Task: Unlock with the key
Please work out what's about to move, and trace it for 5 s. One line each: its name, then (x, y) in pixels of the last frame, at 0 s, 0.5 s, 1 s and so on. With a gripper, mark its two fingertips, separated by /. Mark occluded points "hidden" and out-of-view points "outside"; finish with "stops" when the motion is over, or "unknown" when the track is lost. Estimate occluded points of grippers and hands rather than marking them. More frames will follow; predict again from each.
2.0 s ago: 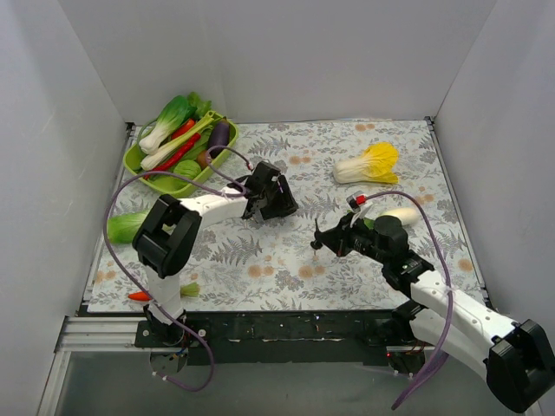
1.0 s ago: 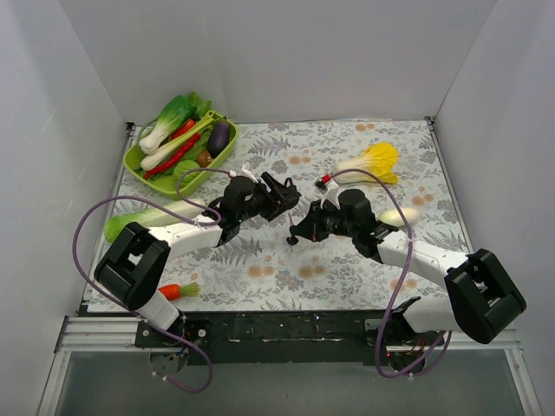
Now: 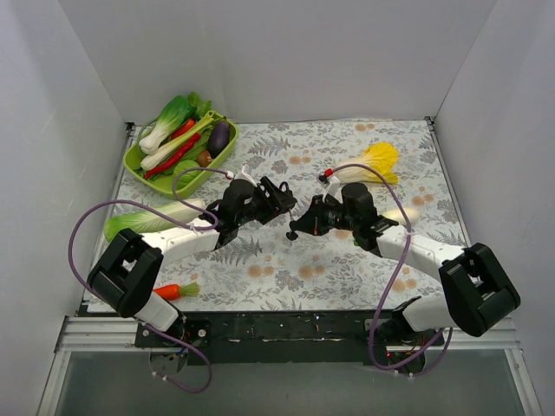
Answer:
black padlock: (286, 197) (286, 198) (285, 198) (285, 198) (285, 198) (284, 196) (284, 193) (283, 189) (282, 188) stops
bunch of black-headed keys: (292, 229) (291, 231) (290, 230) (290, 231) (290, 228) (290, 226) (289, 223) (288, 220) (289, 219) stops
robot's left gripper: (284, 208)/(295, 199) (283, 209)/(295, 201) (283, 210)/(295, 202) (283, 210)/(295, 201) (283, 209)/(295, 201) (283, 208)/(295, 200) (283, 205)/(295, 197) (280, 201)/(293, 194) stops
robot's right gripper: (292, 225)/(292, 225) (292, 228)/(292, 228) (291, 227)/(291, 227) (291, 229)/(291, 229) (290, 224)/(290, 224) (290, 223)/(290, 223) (290, 219)/(290, 219) (288, 215)/(288, 215) (289, 214)/(289, 214) (290, 212)/(290, 212) (290, 209)/(290, 209)

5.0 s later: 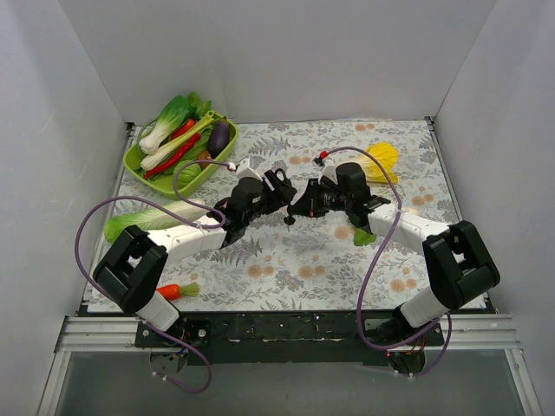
black padlock: (284, 185) (287, 185) (288, 185) (289, 183) (290, 178) (290, 171) (291, 171) (293, 188) (295, 205) (297, 219) (296, 220)
bunch of black-headed keys: (290, 215) (291, 211) (292, 209) (294, 206) (295, 202) (296, 198) (296, 199) (291, 214) (286, 230) (282, 243) (279, 245)
robot's left gripper: (282, 197)/(296, 191) (285, 199)/(299, 192) (286, 198)/(299, 191) (289, 196)/(302, 189) (287, 194)/(300, 188) (291, 183)/(303, 181) (293, 179)/(305, 178) (294, 183)/(307, 179) (291, 204)/(301, 205) (296, 226)/(298, 233) (293, 228)/(295, 235)
robot's right gripper: (290, 209)/(290, 209) (292, 203)/(292, 203) (293, 201)/(293, 201) (295, 198)/(295, 198) (293, 198)/(293, 198) (294, 190)/(294, 190) (295, 186)/(295, 186) (299, 188)/(305, 185) (305, 196)/(314, 184) (301, 199)/(304, 181) (303, 208)/(304, 192)

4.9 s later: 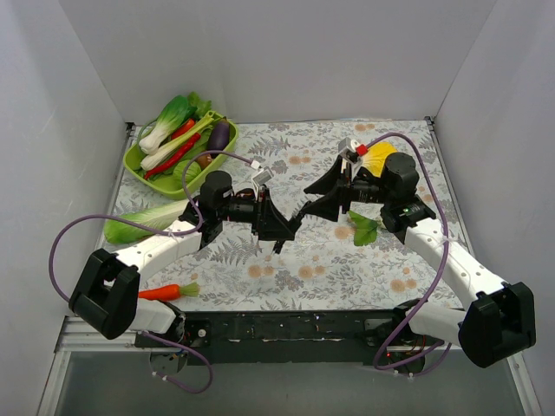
black padlock: (297, 219) (295, 220) (292, 218) (291, 217) (291, 217) (291, 216) (289, 217) (287, 227) (287, 224) (287, 212) (286, 205)
bunch of black-headed keys: (279, 245) (279, 246) (276, 243) (276, 243) (276, 243) (276, 242) (274, 244) (276, 252) (279, 253) (282, 241) (281, 232)
robot's left gripper: (293, 229)/(295, 236) (292, 226)/(294, 234) (284, 222)/(292, 229) (286, 223)/(292, 231) (287, 222)/(292, 230) (285, 220)/(291, 228) (281, 220)/(290, 228) (275, 235)/(289, 238) (273, 236)/(289, 238) (273, 220)/(289, 220) (272, 214)/(289, 215)
robot's right gripper: (302, 208)/(304, 191) (304, 208)/(305, 199) (303, 207)/(303, 206) (300, 210)/(302, 197) (300, 215)/(301, 205) (302, 213)/(302, 207) (300, 212)/(301, 210) (296, 220)/(297, 219) (295, 220)/(296, 220) (294, 214)/(299, 213) (305, 217)/(316, 215)

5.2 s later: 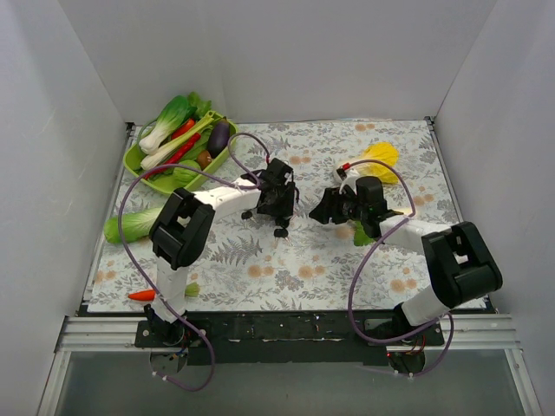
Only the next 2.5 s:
robot's left gripper: (271, 213)/(288, 214) (270, 208)/(287, 209) (266, 206)/(289, 209) (257, 201)/(285, 202) (215, 180)/(239, 171) (193, 154)/(219, 150)
robot's right gripper: (310, 214)/(321, 212) (318, 209)/(331, 206) (321, 211)/(335, 208) (324, 209)/(339, 205) (349, 194)/(366, 193) (368, 174)/(388, 170)

